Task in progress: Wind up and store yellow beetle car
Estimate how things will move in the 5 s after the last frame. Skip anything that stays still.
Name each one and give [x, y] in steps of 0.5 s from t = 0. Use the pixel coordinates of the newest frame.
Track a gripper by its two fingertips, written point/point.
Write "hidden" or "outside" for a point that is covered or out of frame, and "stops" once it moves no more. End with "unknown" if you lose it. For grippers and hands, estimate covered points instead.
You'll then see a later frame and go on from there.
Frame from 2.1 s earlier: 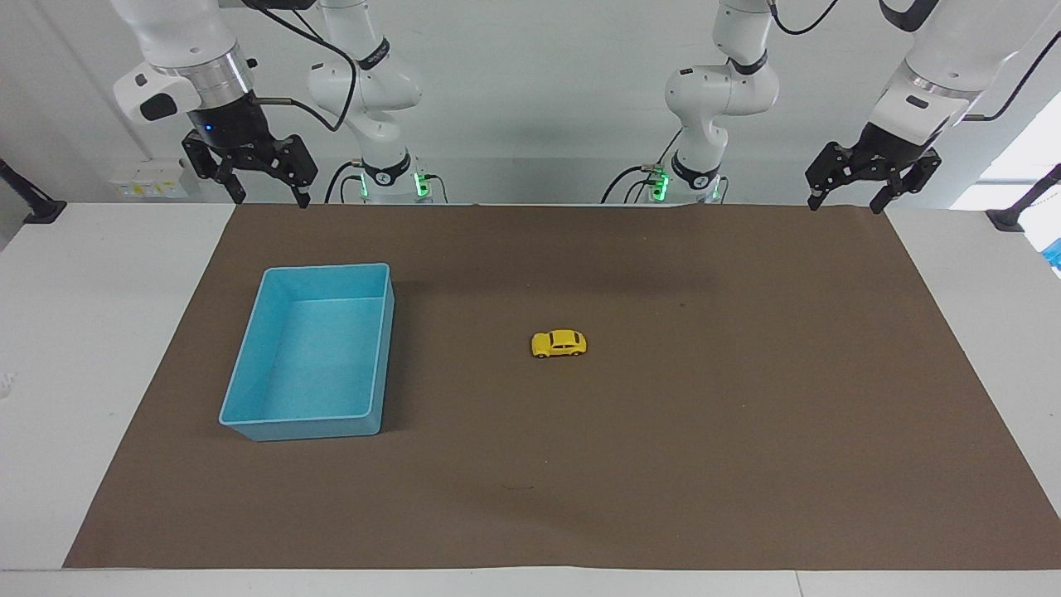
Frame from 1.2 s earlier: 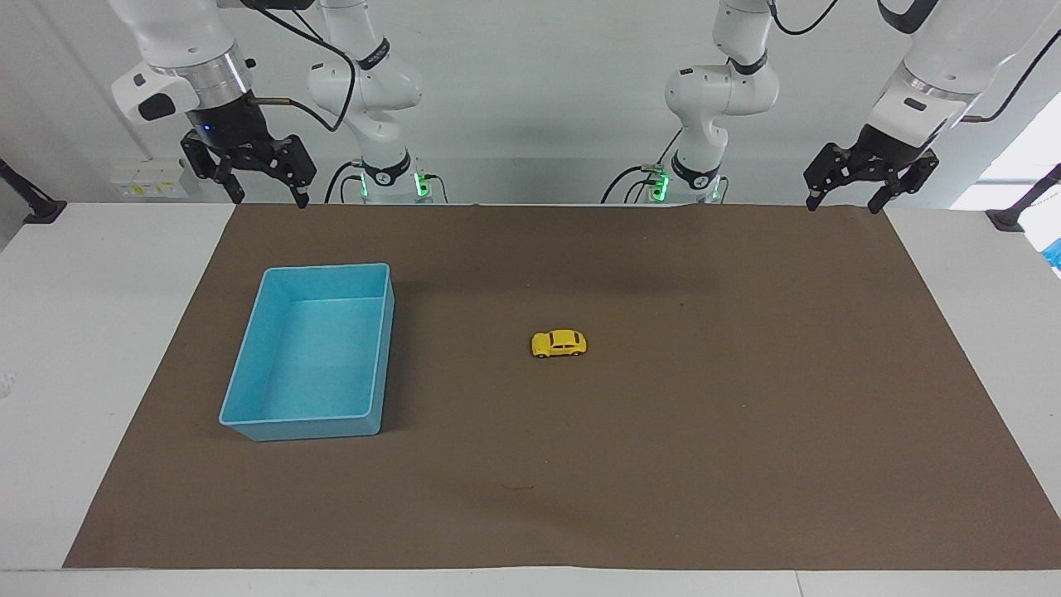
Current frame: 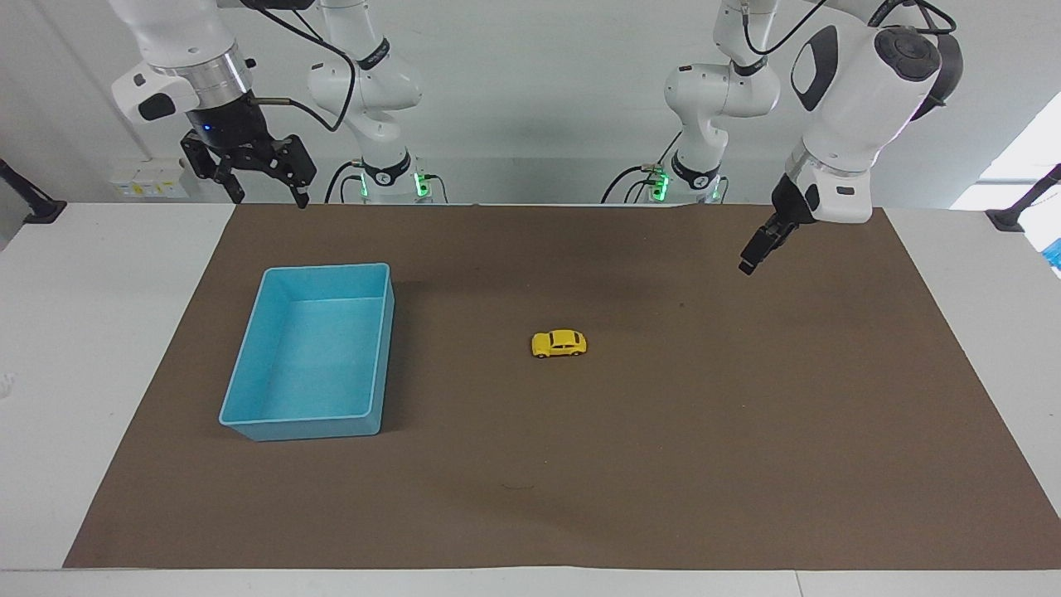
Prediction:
yellow beetle toy car: [559, 343] [559, 343] [559, 343] [559, 343] [559, 343] [559, 343] [559, 343] [559, 343] [562, 343] [578, 345] [608, 348]
robot's left gripper: [749, 269]/[777, 243] [722, 305]/[722, 266] [653, 335]/[644, 293] [609, 346]/[596, 307] [576, 354]/[565, 316] [568, 358]/[558, 323] [567, 357]/[559, 328] [563, 353]/[562, 335] [566, 354]/[564, 336] [585, 357]/[582, 338] [615, 360]/[610, 341]

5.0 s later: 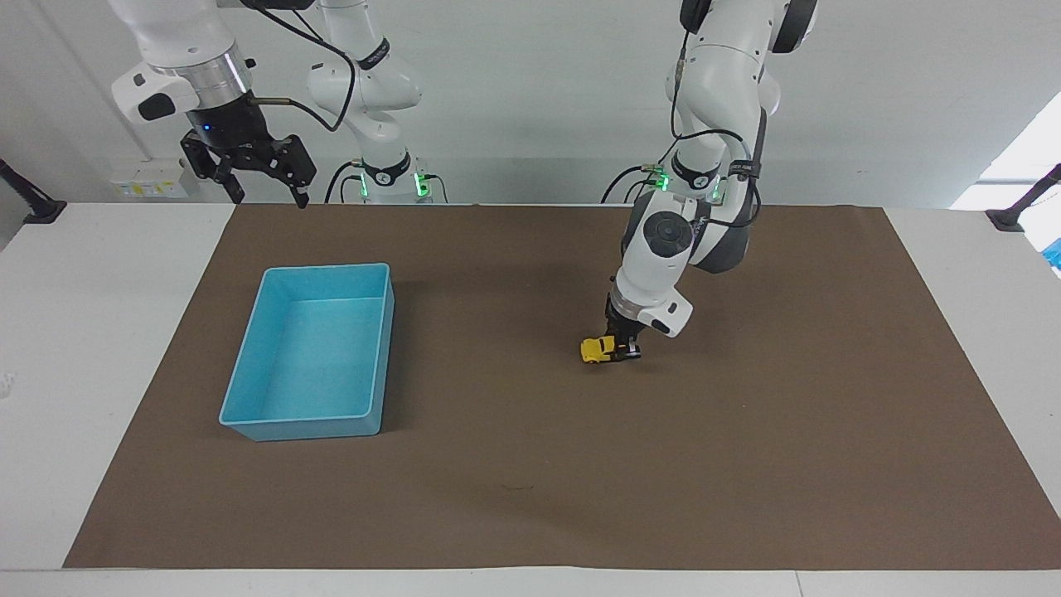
yellow beetle toy car: [608, 348] [617, 350] [613, 350] [522, 357] [421, 366] stops
robot's left gripper: [616, 360]/[610, 341] [625, 361]/[620, 342] [640, 374]/[629, 339] [640, 375]/[627, 335] [642, 378]/[629, 338] [655, 383]/[639, 342] [672, 378]/[658, 337] [704, 360]/[699, 320] [747, 349]/[753, 311] [785, 331]/[806, 300] [819, 313]/[855, 295]
robot's right gripper: [241, 199]/[301, 204] [241, 199]/[301, 204] [241, 199]/[301, 204] [241, 199]/[301, 204] [241, 199]/[301, 204] [241, 199]/[301, 204] [241, 199]/[301, 204] [254, 197]/[315, 197] [286, 199]/[349, 185] [315, 198]/[373, 173] [338, 199]/[384, 166]

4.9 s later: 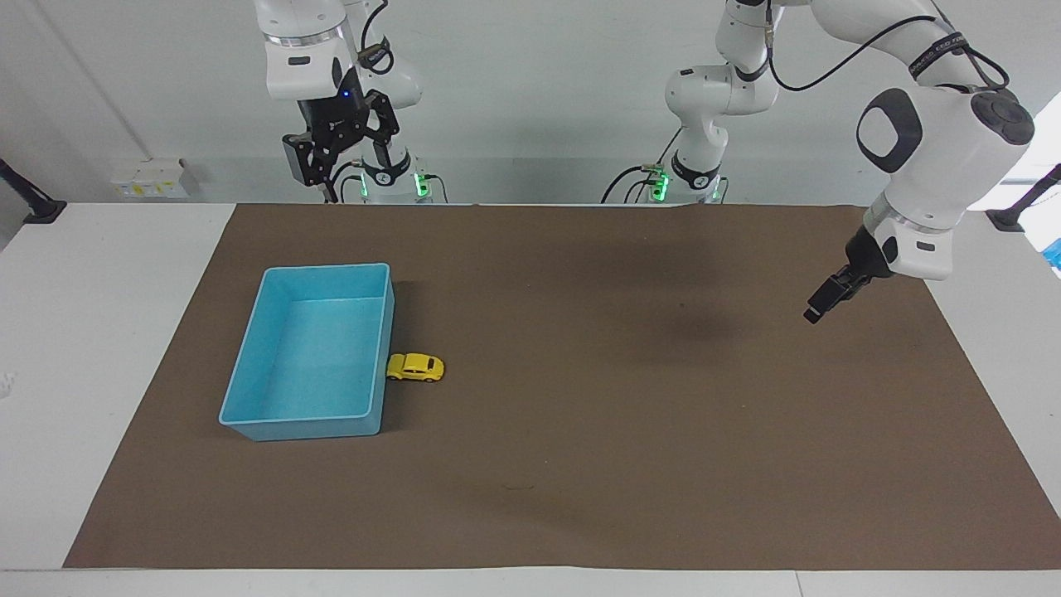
robot's left gripper: [813, 318]/[844, 296] [824, 294]/[870, 288] [836, 248]/[892, 249] [835, 199]/[895, 202] [807, 188]/[869, 193] [799, 188]/[859, 193] [800, 188]/[860, 194] [804, 188]/[865, 194] [812, 191]/[872, 196] stops
robot's right gripper: [333, 198]/[382, 167] [356, 198]/[392, 162] [372, 199]/[392, 160] [371, 208]/[380, 167] [373, 225]/[383, 185] [380, 258]/[389, 216] [389, 287]/[395, 244] [397, 319]/[401, 276] [400, 331]/[404, 289] [398, 345]/[402, 304] [401, 357]/[405, 316]

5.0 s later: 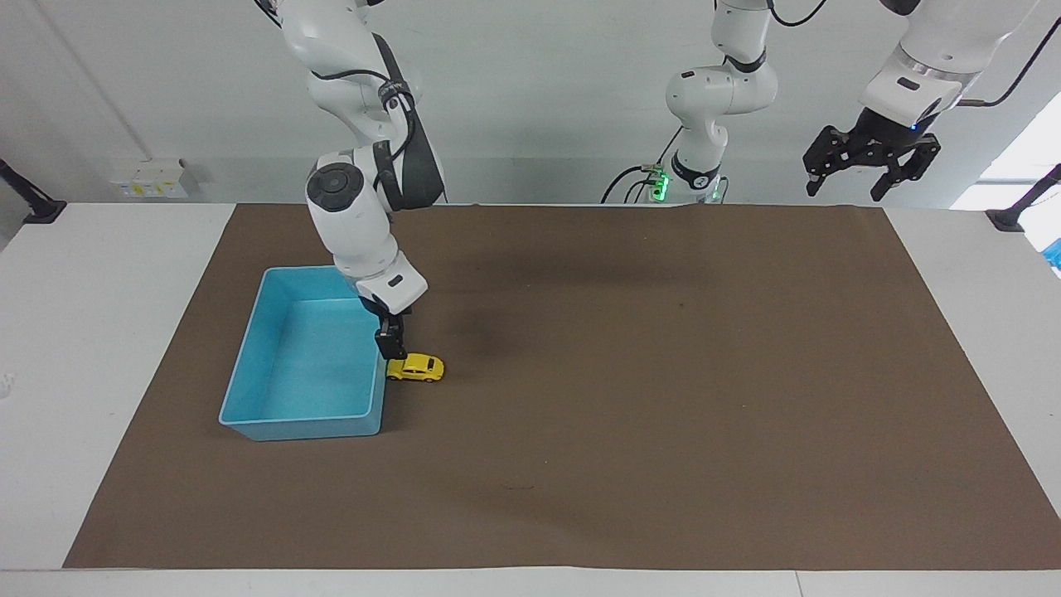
yellow beetle toy car: [414, 366] [414, 366] [414, 366] [414, 366] [414, 366] [416, 369] [428, 370] [431, 370] [429, 365] [423, 351] [411, 344]
robot's right gripper: [401, 357]/[405, 316] [406, 374]/[410, 334] [410, 383]/[414, 343] [413, 387]/[417, 347] [419, 384]/[421, 354] [422, 380]/[423, 360] [435, 380]/[437, 360] [437, 380]/[439, 360] [436, 376]/[439, 356] [431, 361]/[434, 341] [419, 353]/[422, 332]

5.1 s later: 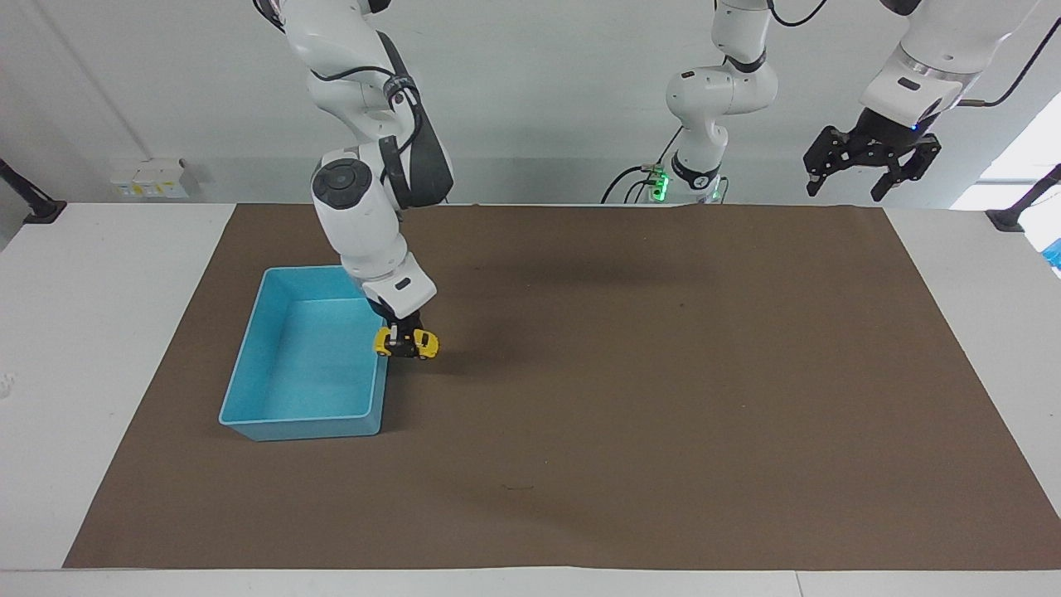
yellow beetle toy car: [406, 343] [369, 340] [343, 337] [329, 334] [316, 329] [314, 331] [321, 340] [324, 347] stops
robot's right gripper: [412, 353]/[415, 332] [376, 347]/[380, 326] [348, 347]/[351, 326] [329, 343]/[333, 322] [322, 337]/[325, 317] [318, 341]/[321, 322] [327, 347]/[329, 328] [331, 355]/[333, 337] [332, 355]/[334, 337] [332, 355]/[334, 337] [329, 363]/[333, 324]

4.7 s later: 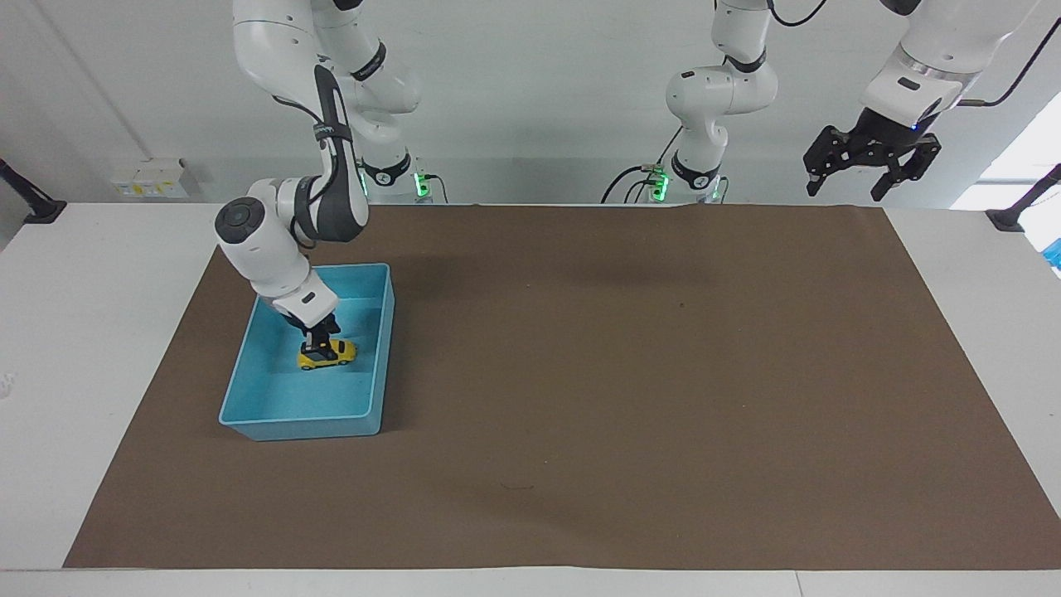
robot's right gripper: [331, 357]/[334, 334] [328, 363]/[332, 324] [325, 364]/[330, 324] [314, 352]/[319, 311] [304, 349]/[310, 308] [293, 346]/[301, 304] [287, 328]/[296, 288] [288, 329]/[297, 288] [279, 320]/[293, 281] [239, 297]/[263, 259] [236, 279]/[276, 242]

